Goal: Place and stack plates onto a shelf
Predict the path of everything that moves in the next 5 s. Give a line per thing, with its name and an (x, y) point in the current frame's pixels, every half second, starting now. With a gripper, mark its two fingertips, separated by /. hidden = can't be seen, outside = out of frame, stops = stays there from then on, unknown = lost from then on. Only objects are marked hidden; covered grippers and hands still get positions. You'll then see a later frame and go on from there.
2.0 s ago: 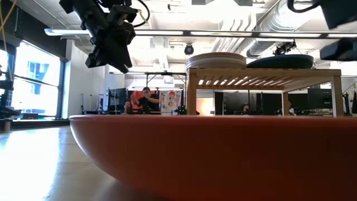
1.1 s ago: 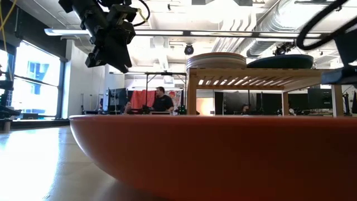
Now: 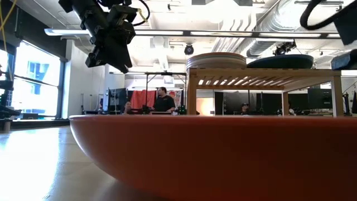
pink plate: hidden hidden (347, 36) (311, 19) (278, 20) (271, 15) (269, 8) (271, 18) (276, 45) (278, 53) (279, 55)
robot's left gripper: (127, 72)/(130, 68) (128, 72)/(131, 68) (128, 72)/(131, 68) (129, 74)/(132, 71) (129, 78)/(131, 76) (127, 81)/(128, 80) (125, 82)/(125, 82) (128, 80)/(129, 79) stops
robot's right gripper: outside outside outside (339, 25)/(339, 25) (307, 31)/(307, 31) (300, 28)/(300, 28) (299, 7)/(299, 7) (301, 9)/(301, 9) (306, 36)/(306, 36) (305, 43)/(305, 43) (302, 43)/(308, 43)

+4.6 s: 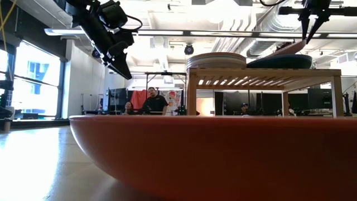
robot's left gripper: (130, 78)/(131, 78) (130, 78)/(131, 78) (131, 78)/(133, 76) (136, 66)/(138, 61) (139, 51)/(143, 44) (158, 70)/(162, 61) (164, 98)/(169, 89) (156, 113)/(161, 104) (155, 116)/(160, 107) (150, 118)/(155, 109) (147, 128)/(151, 120)
robot's right gripper: (304, 43)/(305, 43) (302, 42)/(309, 43) (281, 31)/(287, 34) (263, 11)/(266, 17) (254, 11)/(256, 17) (249, 17)/(252, 22) stops

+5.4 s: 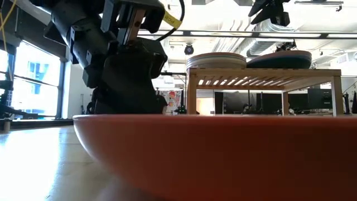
orange plate: (235, 155) (202, 96) (184, 50) (177, 29) (156, 20) (148, 22) (149, 26) (150, 30) (154, 28) (158, 26) (165, 24)
robot's left gripper: (154, 137)/(160, 128) (149, 140)/(150, 140) (155, 121)/(155, 121) (158, 73)/(158, 73) (144, 42)/(144, 42) (132, 43)/(132, 43) (134, 45)/(134, 45) (140, 43)/(140, 43) (145, 40)/(145, 40) (146, 41)/(146, 41) (146, 39)/(147, 37)
robot's right gripper: (249, 18)/(251, 23) (249, 17)/(251, 23) (245, 8)/(246, 14) outside outside outside/(205, 1) (187, 18)/(193, 29) (187, 29)/(193, 39) (191, 35)/(194, 40) (194, 39)/(194, 40) (196, 41)/(196, 41)

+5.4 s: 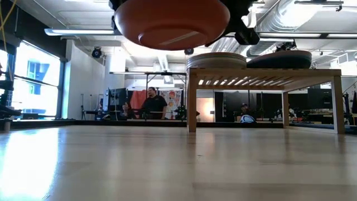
orange plate: (172, 22) (204, 16) (248, 20) (257, 31) (265, 41) (274, 52) (276, 55) stops
robot's left gripper: (147, 33)/(148, 29) (140, 17)/(142, 13) (142, 22)/(143, 18) (147, 26)/(149, 22) (145, 31)/(146, 28) stops
robot's right gripper: (204, 45)/(204, 45) (228, 34)/(228, 34) (268, 27)/(268, 27) (294, 32)/(294, 32) (299, 35)/(299, 35) (300, 50)/(300, 50) (301, 56)/(301, 56) (301, 56)/(301, 56) (301, 56)/(301, 56) stops

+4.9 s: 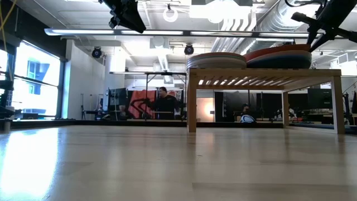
robot's right gripper: (304, 55)/(304, 55) (308, 56)/(308, 56) (303, 54)/(305, 55) (299, 50)/(309, 54) (298, 34)/(306, 41) (300, 17)/(305, 25) (296, 10)/(301, 18) outside/(293, 2) outside/(297, 3) outside/(293, 5) outside/(294, 7)

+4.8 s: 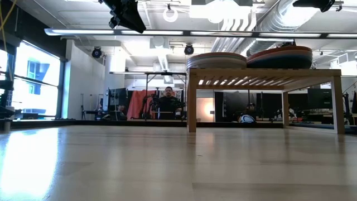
robot's left gripper: (143, 33)/(145, 31) (143, 33)/(145, 31) (144, 31)/(146, 30) (149, 26)/(150, 24) (150, 29)/(151, 27) (146, 16)/(147, 13) (144, 11)/(145, 8) (136, 7)/(135, 2) outside (86, 11)/(81, 5) (88, 24)/(83, 20)
robot's right gripper: outside/(293, 5) outside/(287, 8) (279, 16)/(272, 31) (278, 27)/(269, 42) (279, 36)/(268, 52) (282, 59)/(271, 72) (287, 72)/(275, 84) (287, 75)/(276, 87) stops

